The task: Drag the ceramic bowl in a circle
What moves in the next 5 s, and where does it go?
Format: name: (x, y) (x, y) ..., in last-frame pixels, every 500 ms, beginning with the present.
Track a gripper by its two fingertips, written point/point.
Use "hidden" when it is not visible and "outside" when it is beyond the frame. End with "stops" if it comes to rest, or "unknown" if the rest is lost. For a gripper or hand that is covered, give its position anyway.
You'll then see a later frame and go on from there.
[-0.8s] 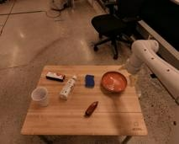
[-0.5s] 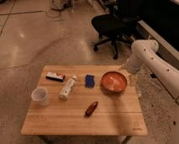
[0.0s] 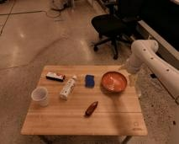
orange ceramic bowl: (114, 82) (114, 82) (114, 82) (114, 82) (114, 82) (115, 82) (115, 83) (119, 81) (127, 82) (124, 89) (115, 94)
robot's right gripper: (127, 86)/(116, 71) (127, 86)/(116, 72) (127, 86)/(116, 72) (127, 87)/(116, 73) (127, 94)/(116, 80) (124, 96)/(114, 83) (121, 94)/(116, 89) (123, 90)/(123, 89) (133, 90)/(133, 89) (132, 101)/(131, 101) (119, 105)/(118, 104)

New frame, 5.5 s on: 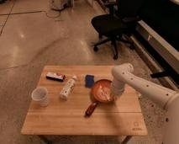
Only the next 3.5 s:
orange ceramic bowl: (104, 91) (109, 85) (114, 78) (119, 76) (124, 79) (127, 82) (121, 84) (115, 87)
robot's right gripper: (110, 100)/(109, 99) (109, 90)/(108, 90) (116, 84)/(115, 84) (127, 82)/(126, 82) (134, 88)/(133, 87) (130, 91)/(129, 90) (125, 97)/(117, 90) (126, 99)/(112, 88)

